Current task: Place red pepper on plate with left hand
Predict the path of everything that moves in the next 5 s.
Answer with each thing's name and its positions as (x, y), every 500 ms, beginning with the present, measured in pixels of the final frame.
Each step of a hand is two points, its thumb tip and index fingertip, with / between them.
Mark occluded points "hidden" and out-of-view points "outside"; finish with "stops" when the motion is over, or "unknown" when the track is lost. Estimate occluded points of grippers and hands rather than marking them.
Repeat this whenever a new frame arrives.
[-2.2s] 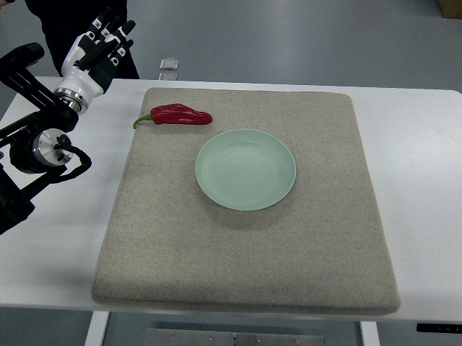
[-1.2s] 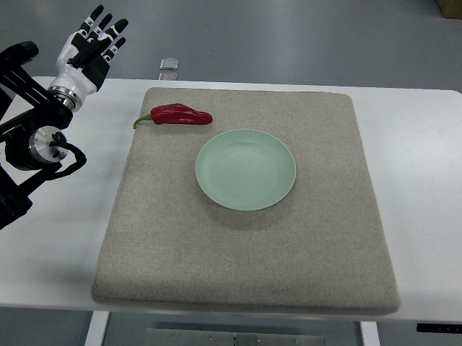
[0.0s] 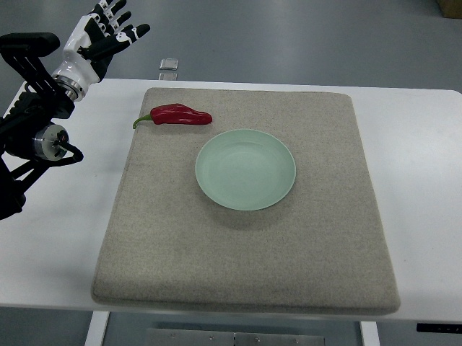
black and white robot hand: (147, 27)/(123, 1) (174, 75)/(161, 13) (174, 100)/(183, 46) (168, 112)/(183, 71) (165, 121)/(181, 89) (167, 123)/(182, 96) (169, 125)/(183, 101) (172, 127)/(185, 104) (173, 125)/(185, 106) (174, 125)/(185, 107) (179, 122)/(189, 104)

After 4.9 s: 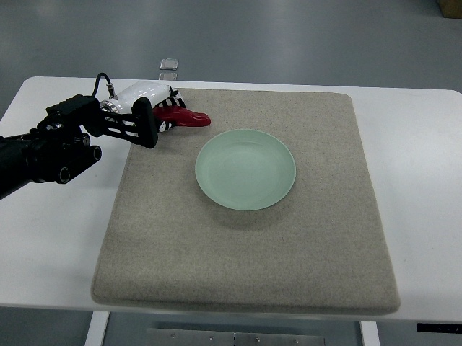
red pepper: (176, 117) (197, 106) (232, 131) (253, 150) (254, 160) (256, 161) stops
black and white robot hand: (174, 125)/(184, 107) (195, 114)/(205, 97) (228, 138)/(243, 123) (247, 156)/(265, 142) (248, 165)/(267, 152) (246, 167)/(276, 140) (245, 169)/(284, 128) (231, 120)/(247, 71) (186, 58)/(163, 29) (159, 43)/(124, 30) (154, 45)/(123, 38)

